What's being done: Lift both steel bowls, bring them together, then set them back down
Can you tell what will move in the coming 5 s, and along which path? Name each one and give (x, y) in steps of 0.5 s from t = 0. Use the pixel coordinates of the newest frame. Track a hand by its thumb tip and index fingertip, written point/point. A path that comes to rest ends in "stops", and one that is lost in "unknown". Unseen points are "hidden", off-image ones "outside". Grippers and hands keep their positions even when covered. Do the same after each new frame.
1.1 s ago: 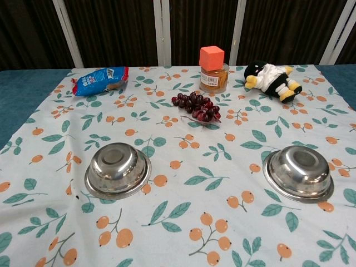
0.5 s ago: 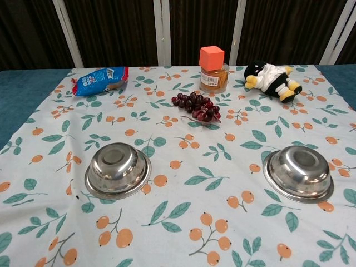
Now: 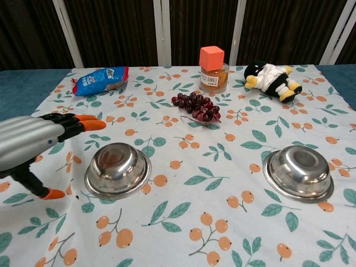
steel bowl: (118, 170) (118, 170) (117, 162) (117, 149) (76, 106) (57, 95) (55, 96) (58, 99) (66, 107) (77, 113) (105, 101)
steel bowl: (298, 174) (298, 174) (298, 174) (298, 174) (298, 174) (298, 174) (298, 174) (298, 176) (293, 172) (287, 164) (264, 124)
left robot hand: (65, 195)/(106, 125) (102, 195)/(136, 132) (110, 189)/(141, 129) (109, 177)/(138, 120) (67, 137)/(101, 72) (49, 124)/(83, 60) (47, 125)/(79, 62) (50, 128)/(81, 66) (58, 136)/(90, 73) (68, 144)/(103, 79) (94, 136)/(129, 59)
right robot hand: outside outside outside outside (355, 177)/(326, 115) (327, 195)/(281, 136) (313, 199)/(266, 145) (311, 198)/(265, 148) (305, 195)/(262, 144) (297, 187)/(259, 136) (272, 131)/(253, 102)

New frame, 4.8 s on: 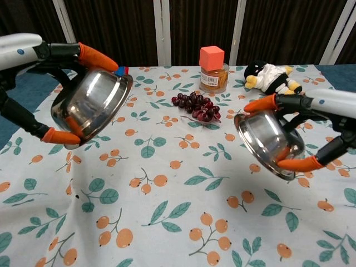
steel bowl: (92, 107) (119, 93) (146, 96) (159, 97) (156, 92) (147, 85) (162, 90) (173, 94) (170, 94) (127, 122) (98, 161)
steel bowl: (269, 144) (259, 101) (233, 88) (205, 91) (196, 92) (226, 87) (216, 83) (216, 80) (232, 81) (266, 100) (275, 154)
left robot hand: (80, 141)/(117, 68) (109, 131)/(142, 49) (137, 134)/(168, 49) (153, 138)/(183, 51) (150, 136)/(182, 42) (139, 130)/(174, 32) (153, 134)/(189, 40) (167, 138)/(200, 42) (160, 140)/(199, 42) (111, 161)/(159, 82) (81, 190)/(126, 135)
right robot hand: (278, 164)/(244, 109) (266, 94)/(263, 94) (238, 69)/(243, 85) (207, 72)/(214, 83) (199, 73)/(206, 83) (234, 67)/(237, 81) (224, 61)/(227, 76) (223, 56)/(227, 72) (242, 59)/(242, 65) (274, 103)/(251, 71) (284, 171)/(251, 129)

